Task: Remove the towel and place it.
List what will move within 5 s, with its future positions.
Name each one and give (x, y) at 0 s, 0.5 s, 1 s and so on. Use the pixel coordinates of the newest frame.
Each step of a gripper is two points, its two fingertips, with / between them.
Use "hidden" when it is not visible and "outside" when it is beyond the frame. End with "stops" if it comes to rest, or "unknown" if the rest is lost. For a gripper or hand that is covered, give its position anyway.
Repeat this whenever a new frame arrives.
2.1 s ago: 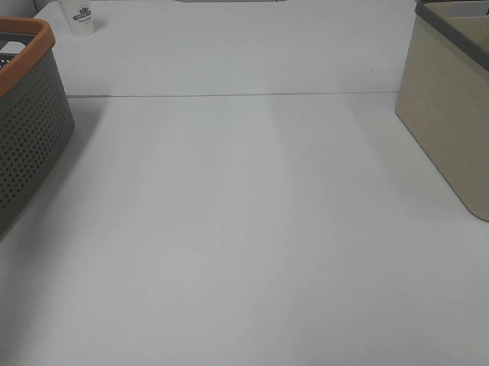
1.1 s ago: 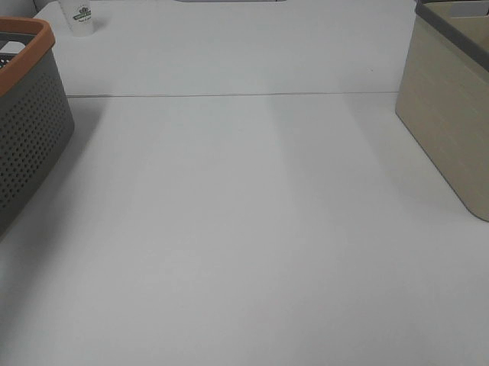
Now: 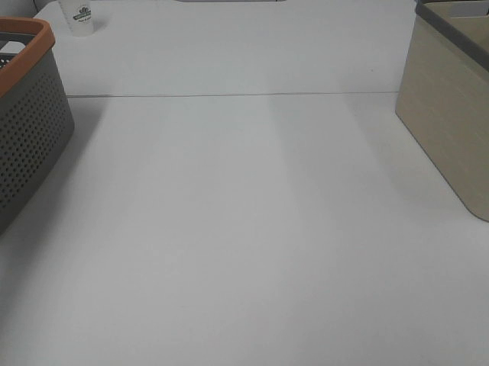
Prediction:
dark grey towel: hidden hidden hidden hidden hidden hidden hidden (12, 19) (81, 29) (176, 34) (242, 97)

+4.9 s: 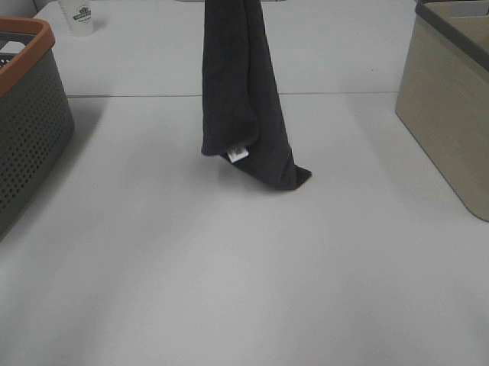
dark grey towel: (244, 95) (232, 107) (240, 107) (258, 97) (253, 92) (250, 89) (250, 93) (234, 91) (241, 76) (278, 67) (252, 58)
right gripper: outside (390, 111)/(432, 76) (326, 120)/(361, 93) (261, 152)/(292, 128) (245, 157)/(271, 136) (233, 143)/(257, 126) (232, 135)/(236, 128) (246, 149)/(245, 143) (317, 86)/(316, 81) outside outside

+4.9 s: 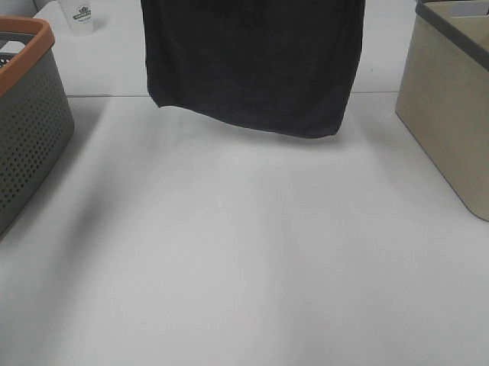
dark grey towel: (254, 59) (241, 47) (264, 92) (248, 144) (241, 161) (244, 169) (245, 172) stops
left gripper: outside outside (157, 85)/(157, 79) (148, 140)/(147, 134) (142, 169)/(141, 164) (143, 178)/(142, 172) (155, 162)/(154, 157) (169, 126)/(168, 122) (180, 55)/(179, 50) outside outside
right gripper: outside outside (355, 105)/(352, 101) (329, 167)/(327, 162) (322, 207)/(320, 202) (324, 218)/(319, 208) (330, 219)/(316, 205) (334, 199)/(313, 179) (324, 128)/(308, 102) outside outside

